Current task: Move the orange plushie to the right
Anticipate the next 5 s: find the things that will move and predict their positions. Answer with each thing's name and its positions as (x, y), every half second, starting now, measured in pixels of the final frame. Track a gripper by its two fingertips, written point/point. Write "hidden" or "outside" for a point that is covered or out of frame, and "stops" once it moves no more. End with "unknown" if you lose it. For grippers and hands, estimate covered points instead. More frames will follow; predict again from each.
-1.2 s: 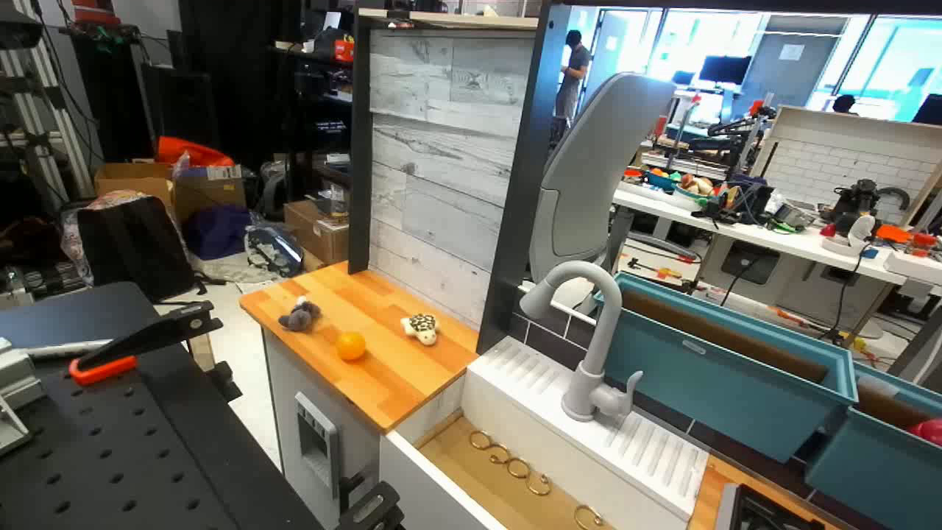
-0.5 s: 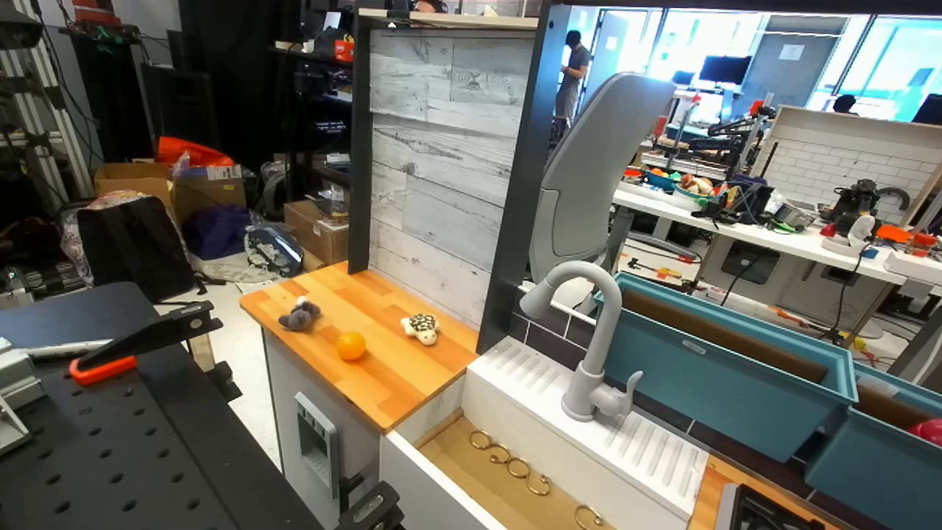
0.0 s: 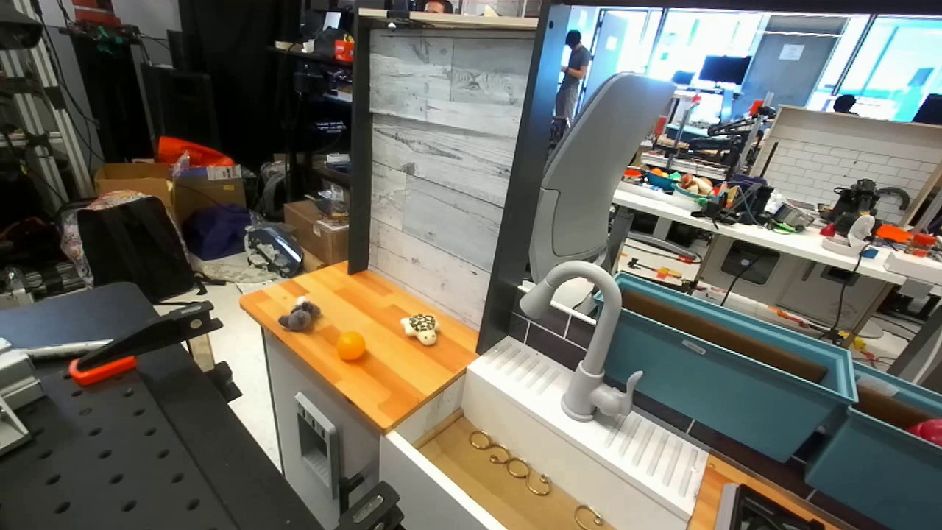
orange plush ball: (350, 346) (350, 346) (350, 346) (350, 346) (350, 346) (350, 346) (353, 346) (356, 339) (359, 331) (367, 328) (385, 354)
gripper: outside (184, 83)/(148, 103) (353, 218)/(311, 214) (374, 272)/(336, 260) (369, 313)/(332, 301) (370, 339)/(331, 329) (379, 347)/(339, 337) (364, 358)/(340, 351) (365, 358)/(346, 352) (376, 338)/(358, 331) (396, 370)/(380, 364)

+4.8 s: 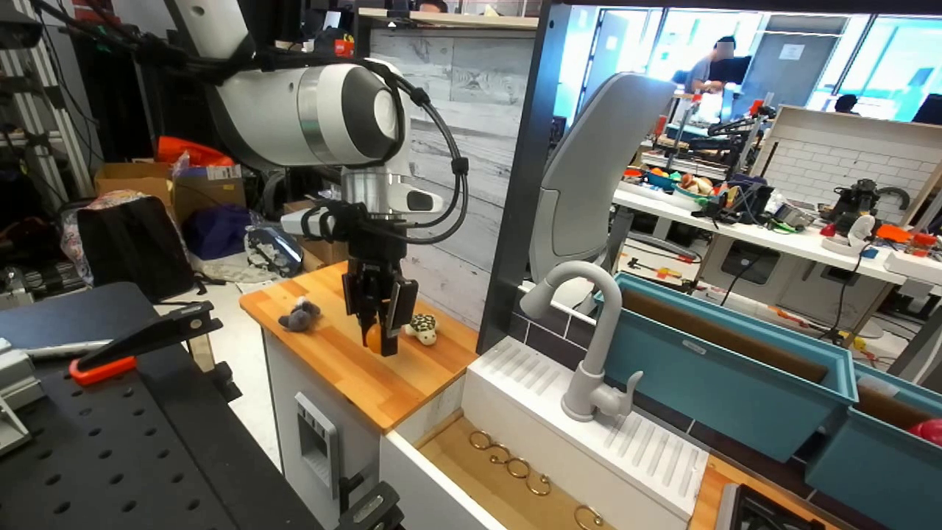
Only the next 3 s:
orange plush ball: (380, 339) (391, 376) (391, 392) (390, 380) stops
gripper: (389, 353)/(372, 346) (401, 396)/(384, 388) (401, 407)/(384, 401) (401, 397)/(385, 391) (398, 386)/(382, 380) (411, 378)/(378, 367) (362, 285)/(332, 273)

